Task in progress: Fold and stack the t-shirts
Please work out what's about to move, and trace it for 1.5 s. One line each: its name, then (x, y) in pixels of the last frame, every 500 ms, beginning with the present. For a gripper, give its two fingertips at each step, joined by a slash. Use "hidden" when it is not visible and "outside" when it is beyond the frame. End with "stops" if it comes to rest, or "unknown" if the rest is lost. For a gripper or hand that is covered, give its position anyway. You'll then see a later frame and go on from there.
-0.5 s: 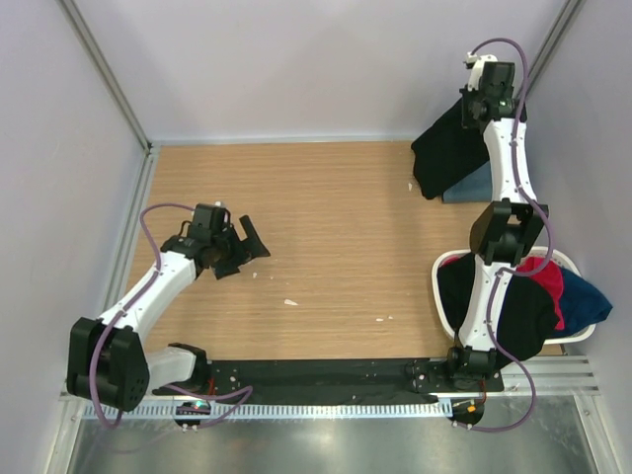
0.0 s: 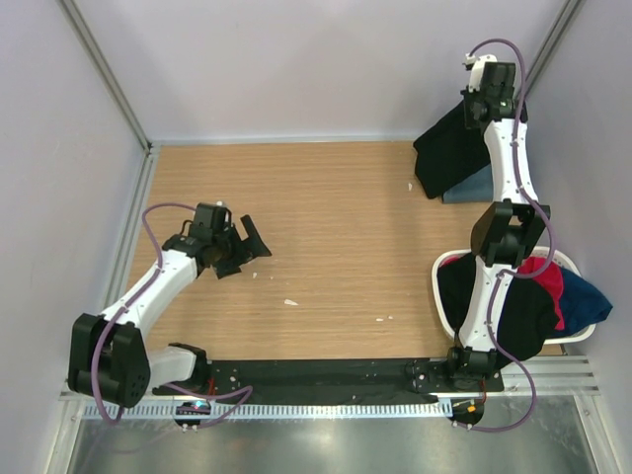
folded black t-shirt: (463, 147) (471, 162) (473, 168) (473, 168)
robot's left gripper: (241, 269)/(269, 252) (247, 260)/(275, 244) (248, 244)/(277, 230) (223, 219)/(255, 207)
robot's right gripper: (475, 119)/(475, 119) (508, 141)/(510, 140) (491, 142)/(527, 139) (470, 155)/(506, 168)

